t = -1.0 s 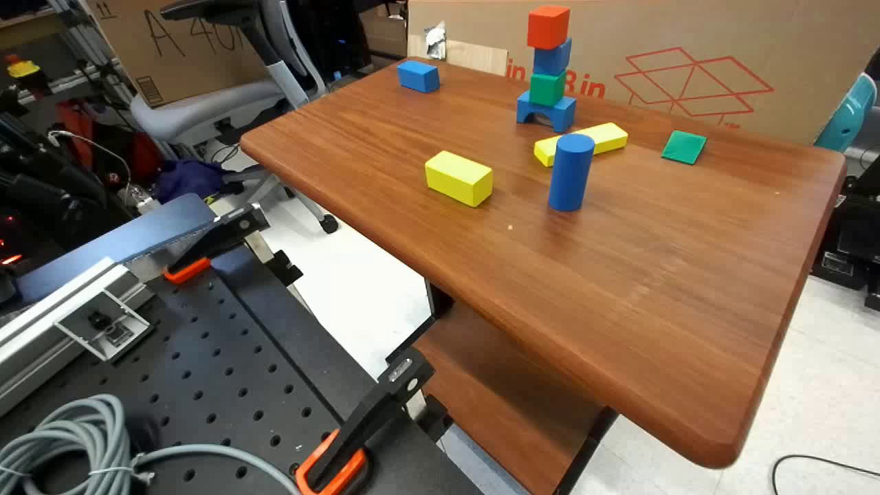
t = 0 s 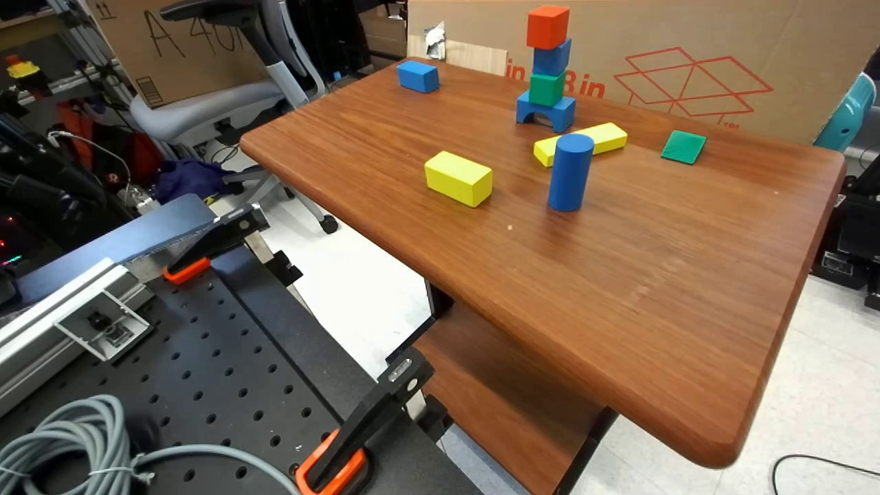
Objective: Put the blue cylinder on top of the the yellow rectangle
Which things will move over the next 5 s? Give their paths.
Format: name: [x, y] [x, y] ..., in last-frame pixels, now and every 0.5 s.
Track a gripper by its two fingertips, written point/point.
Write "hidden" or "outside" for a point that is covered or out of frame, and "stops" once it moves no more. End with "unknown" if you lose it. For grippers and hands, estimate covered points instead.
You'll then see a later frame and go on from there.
blue cylinder: [571, 172] [571, 172] [571, 172] [571, 172] [571, 172] [571, 172] [571, 172] [577, 150] [569, 118] [536, 73] [494, 73]
black two-finger Robotiq gripper: outside [465, 40]/[627, 85] [500, 94]/[659, 121] [506, 118]/[641, 148] [528, 132]/[659, 157] [522, 150]/[637, 178] [538, 154]/[622, 172] [552, 142]/[609, 154] [548, 116]/[590, 125] [517, 71]/[559, 81] [476, 70]/[515, 82]

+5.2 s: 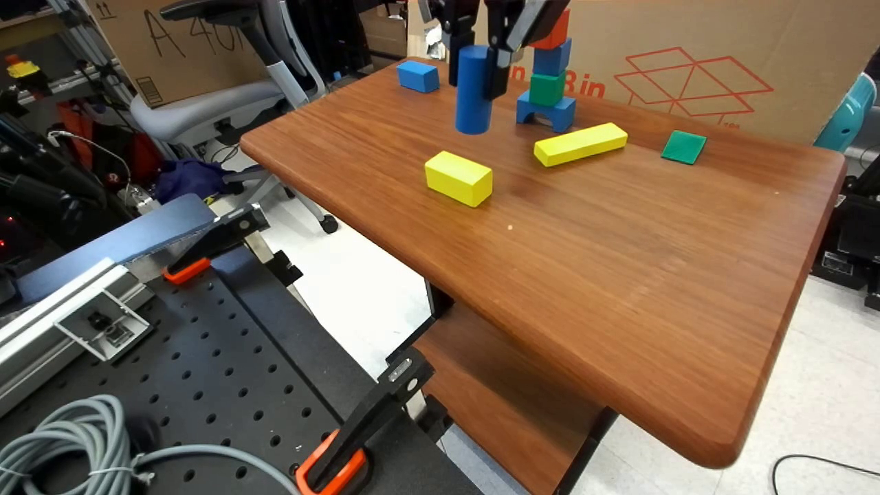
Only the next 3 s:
blue cylinder: [474, 89] [455, 103] [451, 118] [455, 127] [459, 132] [461, 133] [462, 142]
black two-finger Robotiq gripper: [457, 85]/[494, 98] [436, 99]/[473, 110] [432, 114]/[469, 124] [435, 124]/[473, 132] [438, 129]/[477, 138] [439, 129]/[479, 138] [428, 120]/[495, 138]

